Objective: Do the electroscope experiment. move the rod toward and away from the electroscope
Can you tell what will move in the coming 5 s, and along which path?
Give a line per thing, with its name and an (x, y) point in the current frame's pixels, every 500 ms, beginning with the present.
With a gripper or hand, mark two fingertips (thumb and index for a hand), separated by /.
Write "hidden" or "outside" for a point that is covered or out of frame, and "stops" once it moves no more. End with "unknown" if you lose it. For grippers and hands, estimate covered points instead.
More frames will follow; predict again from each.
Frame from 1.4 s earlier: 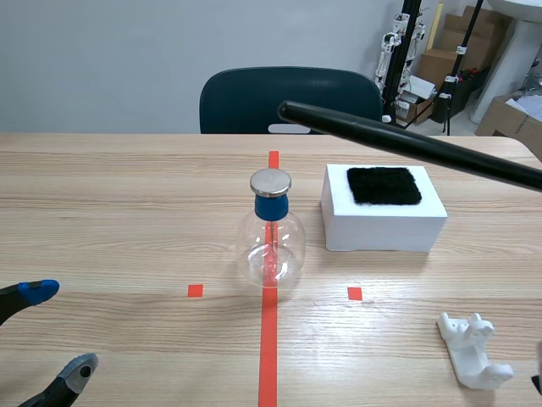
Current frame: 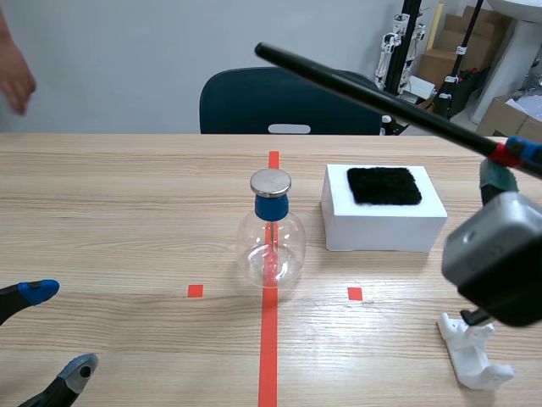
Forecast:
black rod with red tape: (415, 115) hidden (436, 70) (428, 113) (428, 133) (429, 124) (431, 93) (426, 142) (415, 174) (404, 206) (402, 213)
right gripper: (509, 143)/(491, 161) outside (489, 55)/(479, 75) (459, 97)/(455, 116) (454, 119)/(451, 137) (468, 111)/(463, 129) (530, 86)/(522, 105) (539, 163)/(533, 179) (526, 189)/(516, 206) (513, 215)/(499, 234) (511, 220)/(495, 240)
human hand: (12, 107)/(22, 114) (2, 121)/(11, 131) (4, 125)/(22, 132) (8, 127)/(25, 132) (8, 128)/(25, 132) (6, 128)/(22, 132) (1, 129)/(16, 132) outside outside outside outside

